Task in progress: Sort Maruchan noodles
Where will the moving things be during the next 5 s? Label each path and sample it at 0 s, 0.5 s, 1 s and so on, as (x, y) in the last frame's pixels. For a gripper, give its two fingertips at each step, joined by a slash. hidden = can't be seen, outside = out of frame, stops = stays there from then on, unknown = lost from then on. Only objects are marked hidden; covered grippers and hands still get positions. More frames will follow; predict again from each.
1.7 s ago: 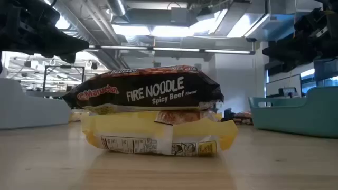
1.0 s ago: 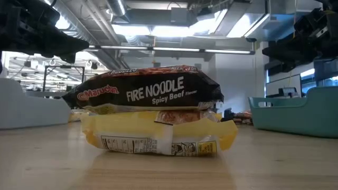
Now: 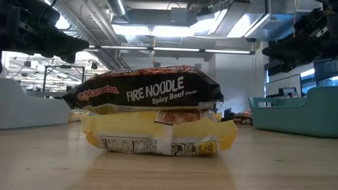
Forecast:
robot's left gripper: (88, 45)/(88, 45) (91, 44)/(91, 44) (93, 26)/(93, 26) (100, 31)/(100, 31) (131, 26)/(131, 26) (146, 37)/(146, 37) (147, 38)/(147, 38) (155, 57)/(155, 57) (156, 63)/(157, 61) (151, 73)/(155, 66) (158, 88)/(164, 80)
robot's right gripper: (263, 52)/(263, 52) (261, 48)/(261, 48) (260, 47)/(260, 47) (257, 53)/(257, 53) (249, 59)/(249, 60) (242, 44)/(240, 52) (231, 48)/(231, 56) (204, 54)/(204, 58) (202, 64)/(202, 70) (208, 77)/(208, 80) (211, 84)/(211, 86)

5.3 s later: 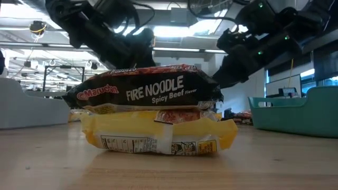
robot's left gripper: (159, 89)/(165, 81) (159, 85)/(165, 80) (166, 83)/(172, 76) (155, 98)/(162, 92) (152, 100)/(159, 95) (153, 101)/(159, 95) (155, 100)/(161, 93) (160, 81)/(165, 71) (154, 88)/(164, 75) (150, 93)/(161, 78) (153, 73)/(153, 65)
robot's right gripper: (201, 88)/(201, 90) (197, 90)/(198, 93) (196, 83)/(198, 86) (204, 93)/(204, 96) (202, 105)/(203, 105) stops

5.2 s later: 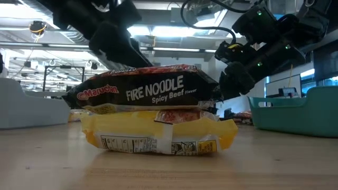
black Fire Noodle packet: hidden hidden hidden hidden hidden (181, 69) (173, 65) (176, 56) (180, 45) stops
robot's left gripper: (154, 68)/(150, 69) (153, 65)/(145, 77) (165, 87)/(155, 106) (173, 95)/(169, 106) (173, 86)/(172, 92) (172, 56)/(173, 58) (158, 59)/(158, 60) (163, 49)/(163, 49) (167, 38)/(168, 37) (167, 42)/(167, 41) (167, 43)/(168, 42)
robot's right gripper: (201, 104)/(203, 104) (201, 103)/(202, 103) (200, 103)/(202, 103) (199, 101)/(201, 101) (202, 76)/(203, 79) (210, 41)/(208, 49) (214, 47)/(210, 54) (223, 53)/(214, 59) (210, 39)/(200, 46) (210, 30)/(200, 36) (187, 44)/(181, 43)

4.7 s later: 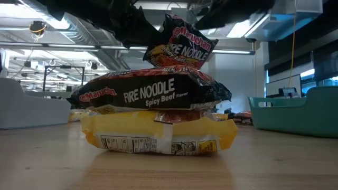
black Fire Noodle packet: (180, 46) (178, 46) (178, 46) (182, 43) (186, 39) (185, 48) (185, 70) hidden hidden hidden hidden
robot's left gripper: (167, 43)/(168, 42) (167, 43)/(168, 42) (166, 43)/(167, 41) (143, 46)/(143, 43) (144, 54)/(143, 53) (147, 66)/(147, 64) (147, 67)/(147, 65) (147, 67)/(147, 65) (149, 64)/(148, 61) stops
robot's right gripper: (199, 28)/(192, 31) (182, 52)/(177, 49) (181, 56)/(179, 54) (184, 47)/(184, 46) (184, 42)/(185, 42) (184, 46)/(186, 46) (182, 70)/(183, 71) (178, 89)/(179, 89) (179, 100)/(180, 100) (178, 100)/(180, 99) (178, 84)/(179, 84)

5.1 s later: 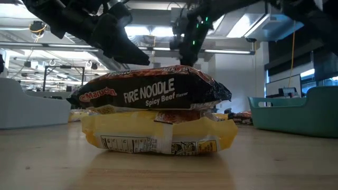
black Fire Noodle packet: (151, 90) (151, 90) (151, 90) (151, 90) (152, 89) (153, 90) (153, 91) (152, 93) (164, 87) (179, 80) (194, 72)
yellow Maruchan noodle packet: (158, 132) (158, 132) (158, 132) (158, 132) (162, 133) (166, 133) (167, 133) (167, 133) (178, 134) (192, 134) (205, 134)
robot's left gripper: (149, 63)/(148, 59) (144, 56)/(141, 48) (138, 62)/(138, 41) (121, 98)/(127, 80) (122, 114)/(125, 93) (141, 95)/(143, 62) (147, 102)/(151, 74) (149, 100)/(150, 87) (151, 94)/(152, 89) (158, 73)/(158, 73) (167, 51)/(167, 51)
robot's right gripper: (178, 76)/(179, 77) (186, 45)/(185, 48) (215, 39)/(205, 47) (242, 47)/(225, 58) (223, 85)/(210, 88) (214, 89)/(204, 89) (204, 85)/(198, 85) (204, 83)/(197, 84) (203, 83)/(197, 83) (202, 37)/(197, 45) (196, 16)/(191, 29)

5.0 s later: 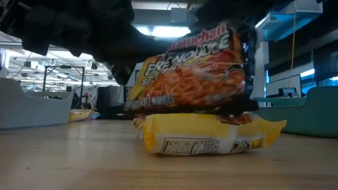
black Fire Noodle packet: (194, 72) (193, 65) (193, 64) (192, 68) (191, 71) (189, 70) (203, 42) (200, 46) (195, 56) (191, 66) (187, 73)
yellow Maruchan noodle packet: (205, 134) (205, 133) (205, 133) (205, 132) (207, 130) (208, 127) stops
robot's left gripper: (167, 51)/(167, 51) (170, 46)/(170, 46) (171, 44)/(171, 44) (171, 43)/(171, 43) (172, 39)/(172, 39) (171, 37)/(171, 37) (166, 39)/(166, 29) (153, 53)/(155, 46) (152, 59)/(153, 50) (157, 64)/(160, 60) (159, 69)/(164, 66)
robot's right gripper: (196, 16)/(191, 29) (206, 1)/(196, 29) (184, 16)/(188, 53) (174, 41)/(184, 65) (179, 58)/(186, 72) (183, 61)/(185, 66) (199, 30)/(199, 36) (197, 42)/(197, 42) (180, 56)/(182, 55) (181, 65)/(182, 64) (183, 74)/(184, 74)

